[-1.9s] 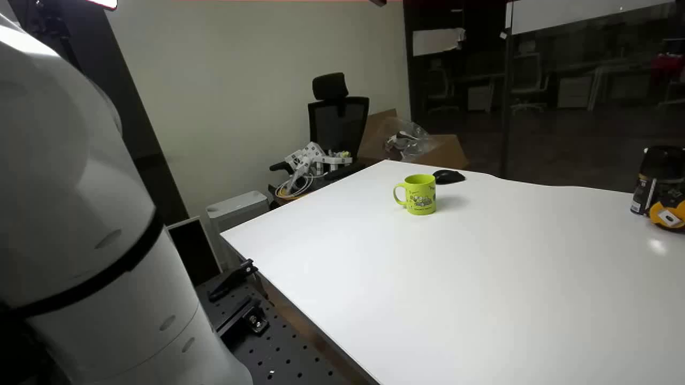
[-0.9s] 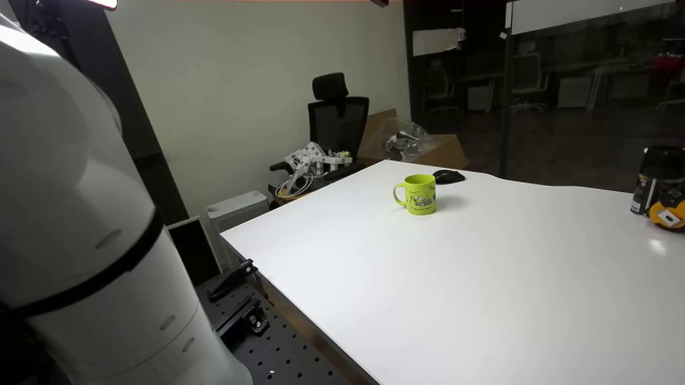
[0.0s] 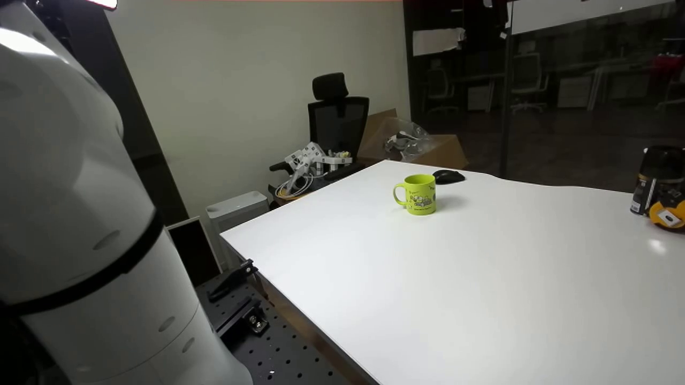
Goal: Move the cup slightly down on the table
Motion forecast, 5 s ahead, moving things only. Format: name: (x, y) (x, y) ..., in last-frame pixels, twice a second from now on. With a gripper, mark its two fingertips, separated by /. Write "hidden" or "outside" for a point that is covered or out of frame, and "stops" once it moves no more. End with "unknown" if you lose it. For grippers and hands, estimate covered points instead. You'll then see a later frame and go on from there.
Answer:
gripper: outside/(508, 22) outside/(514, 11) (534, 71)/(484, 69) (521, 85)/(474, 84) (491, 129)/(448, 127) (482, 147)/(442, 146) (478, 153)/(438, 153) (475, 162)/(437, 164) (471, 166)/(435, 169) (462, 165)/(429, 171) (461, 167)/(429, 172)

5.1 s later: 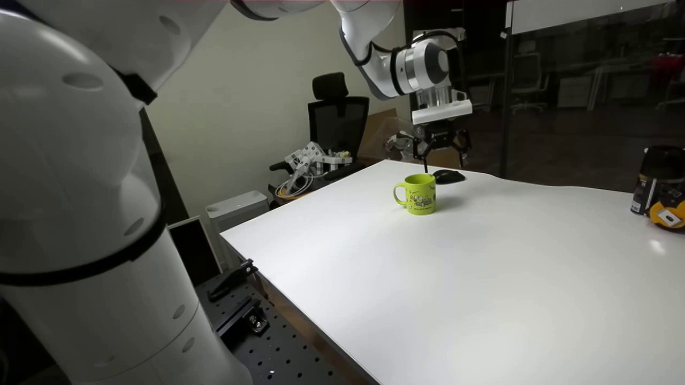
gripper: (460, 167)/(428, 171) (459, 168)/(429, 172) (442, 163)/(414, 166) (435, 166)/(407, 169) (401, 173)/(374, 175) (391, 173)/(364, 175) (402, 177)/(374, 180) (414, 176)/(383, 182) (423, 177)/(391, 186) (445, 165)/(416, 175) (451, 152)/(423, 162)

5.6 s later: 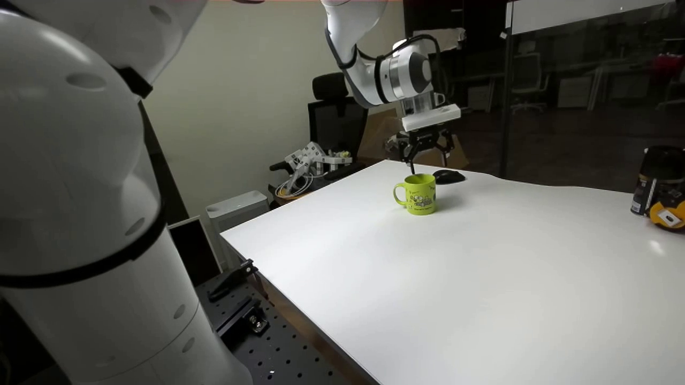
green mug: (418, 195) (421, 195) (421, 195) (421, 195) (421, 197) (421, 199) (422, 199) (425, 199) (409, 208) (397, 219) (404, 230)
gripper: (444, 165)/(415, 172) (449, 167)/(419, 173) (451, 174)/(420, 178) (452, 183)/(423, 185) (447, 189)/(434, 190) (440, 191)/(436, 191) (439, 191)/(436, 191) (444, 190)/(441, 191) (429, 203)/(426, 202) (414, 215)/(411, 214) (420, 228)/(417, 227)

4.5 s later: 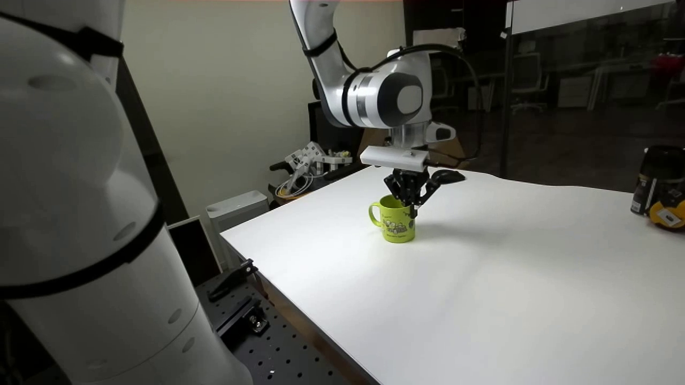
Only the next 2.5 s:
green mug: (396, 219) (405, 231) (409, 241) stops
gripper: (414, 216)/(411, 215) (421, 230)/(417, 228) (423, 242)/(420, 240) (426, 244)/(413, 234) (439, 241)/(411, 220) (432, 218)/(400, 203)

